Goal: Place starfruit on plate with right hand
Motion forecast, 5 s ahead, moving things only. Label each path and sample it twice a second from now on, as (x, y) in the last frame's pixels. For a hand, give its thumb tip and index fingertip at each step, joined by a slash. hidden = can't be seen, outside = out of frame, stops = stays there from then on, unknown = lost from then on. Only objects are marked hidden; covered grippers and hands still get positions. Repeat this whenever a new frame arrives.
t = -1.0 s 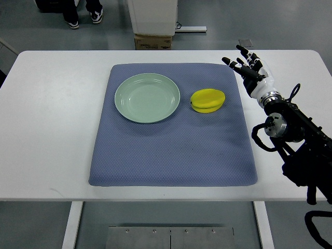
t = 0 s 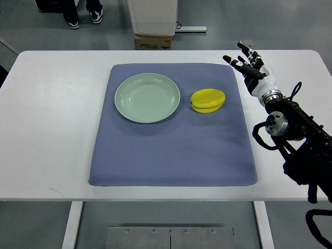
yellow starfruit: (208, 101) (208, 101) (208, 101) (208, 101) (208, 101) (208, 101) (208, 101) (208, 101) (208, 101) (207, 100) (205, 92)
black and white robot hand: (224, 57)/(238, 45) (224, 55)/(239, 42) (225, 54)/(240, 41) (219, 59)/(232, 44) (208, 74)/(215, 51) (197, 88)/(199, 58) (192, 103)/(188, 73) (197, 112)/(191, 83) (201, 115)/(195, 88) (202, 114)/(195, 88) (199, 102)/(194, 80)

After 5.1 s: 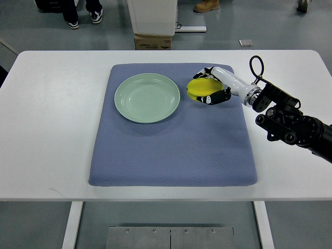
yellow starfruit: (204, 90) (185, 76) (164, 63) (161, 77) (158, 93) (165, 99) stops
black and white robot hand: (198, 99)/(194, 78) (178, 86)/(173, 64) (158, 74)/(153, 50) (155, 88)/(149, 65) (153, 103)/(145, 82) (160, 110)/(154, 90) (164, 114)/(154, 88) (164, 100)/(157, 72) (190, 75)/(192, 49) (214, 64)/(223, 46) (234, 56)/(249, 43)

